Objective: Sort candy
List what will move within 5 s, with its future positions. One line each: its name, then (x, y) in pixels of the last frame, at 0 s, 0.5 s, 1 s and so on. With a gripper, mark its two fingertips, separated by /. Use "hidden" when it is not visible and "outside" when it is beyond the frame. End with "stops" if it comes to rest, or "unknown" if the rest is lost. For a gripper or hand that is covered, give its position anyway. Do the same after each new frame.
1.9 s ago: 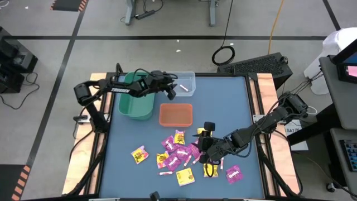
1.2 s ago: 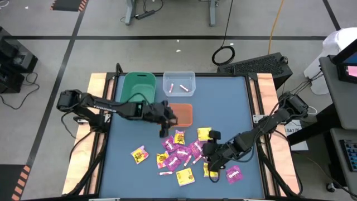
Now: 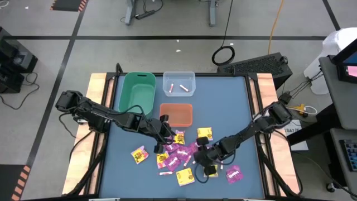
pink and white candy stick: (197, 159) (195, 159) (194, 159) (193, 150) (195, 141) (200, 135) (204, 131) (206, 131) (207, 136) stops
robot's left gripper: (176, 135)/(175, 141) (176, 135)/(175, 141) (176, 135)/(175, 141) (176, 135)/(175, 141) (176, 135)/(175, 141) (178, 129)/(178, 135) (182, 127)/(182, 133) stops
robot's right gripper: (198, 161)/(197, 156) (198, 160)/(198, 158) (197, 160)/(196, 158) (193, 150)/(193, 149) (194, 143)/(193, 142) (202, 134)/(202, 132) (205, 130)/(205, 128) (205, 131)/(205, 129) (206, 136)/(205, 135) stops

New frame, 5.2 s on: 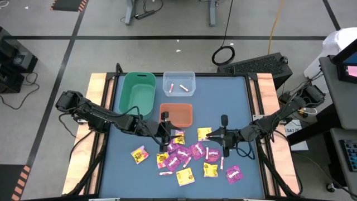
pink and white candy stick: (207, 137) (206, 128) (205, 124) (205, 125) (206, 106) (202, 84) (188, 76) hidden hidden hidden (190, 85)
robot's left gripper: (181, 130)/(181, 136) (181, 130)/(181, 136) (181, 130)/(181, 136) (181, 130)/(181, 136) (177, 128)/(177, 135) (174, 129)/(174, 136) (172, 131)/(172, 137) (165, 140)/(164, 146) (163, 142)/(163, 148) (162, 142)/(162, 148) (162, 150)/(162, 156)
robot's right gripper: (206, 137)/(206, 136) (206, 128)/(207, 126) (205, 127)/(205, 126) (205, 127)/(206, 126) (206, 107)/(206, 106) (202, 87)/(203, 85) (189, 78)/(190, 76) (185, 77)/(186, 76) (185, 81)/(187, 79) (185, 89)/(188, 85) (188, 125)/(190, 119)

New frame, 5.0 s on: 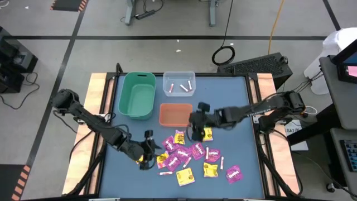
pink and white candy stick: (166, 173) (166, 173) (166, 173) (166, 175) (166, 174) (167, 174) (167, 174) (168, 166) (170, 153) (171, 139) (170, 124)
robot's left gripper: (162, 150)/(162, 156) (162, 174)/(160, 179) (165, 174)/(163, 180) (165, 171)/(164, 177) (165, 172)/(164, 178) (165, 171)/(164, 177) (164, 173)/(164, 175) (166, 171)/(166, 173) (171, 158)/(171, 160) (174, 137)/(174, 140) (167, 112)/(168, 115)
robot's right gripper: (188, 125)/(190, 119) (193, 137)/(194, 130) stops

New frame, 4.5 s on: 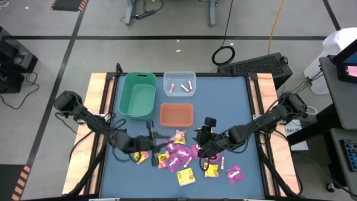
pink and white candy stick: (171, 139) (170, 124) (170, 109) (172, 115) (175, 118) (174, 103) (174, 91) (174, 82) (175, 77) hidden hidden
robot's left gripper: (174, 137)/(174, 140) (167, 112)/(168, 115) (168, 112)/(170, 115) (171, 115)/(173, 118) (172, 117)/(174, 118) (172, 111)/(174, 113) (172, 88)/(174, 90) (172, 82)/(174, 84) (174, 79)/(175, 81) (178, 81)/(179, 83) (176, 82)/(179, 86)
robot's right gripper: (193, 137)/(194, 131) (193, 137)/(194, 131) (193, 137)/(194, 131) (193, 137)/(194, 131) (192, 137)/(194, 131) (191, 137)/(193, 131) (189, 139)/(191, 132) (192, 146)/(193, 139) stops

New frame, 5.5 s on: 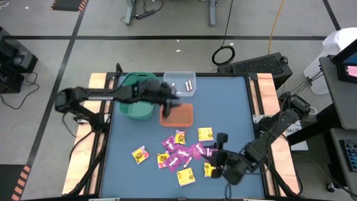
pink and white candy stick: (208, 153) (208, 153) (208, 153) (208, 153) (208, 154) (208, 155) (209, 156) (209, 157) (208, 155) (204, 142) (203, 129)
robot's left gripper: (180, 100)/(181, 105) (170, 129)/(171, 137) (166, 144)/(166, 152) (170, 151)/(170, 159) (170, 151)/(170, 159) (170, 151)/(170, 159) (169, 151)/(170, 159) (170, 151)/(170, 159) (170, 151)/(170, 159) (171, 149)/(171, 157) (172, 145)/(172, 153)
robot's right gripper: (202, 155)/(203, 148) (214, 157)/(216, 151) (208, 160)/(210, 154) (206, 154)/(209, 150) (208, 154)/(209, 152) (209, 155)/(209, 155) (209, 158)/(212, 155) (211, 158)/(212, 157) (210, 157)/(211, 156) (206, 143)/(206, 142) (205, 128)/(205, 126)

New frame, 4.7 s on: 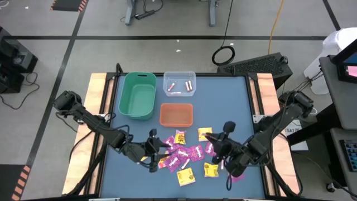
pink and white candy stick: (206, 135) (201, 124) (201, 122) (200, 119) (199, 118) (198, 118) (199, 93) (191, 75) hidden hidden (185, 86)
robot's right gripper: (206, 135)/(207, 133) (204, 124)/(204, 123) (203, 122)/(204, 120) (202, 121)/(203, 120) (200, 119)/(201, 118) (200, 119)/(200, 118) (201, 95)/(202, 94) (193, 78)/(194, 77) (189, 83)/(190, 82) (190, 84)/(193, 81) (191, 105)/(195, 98)

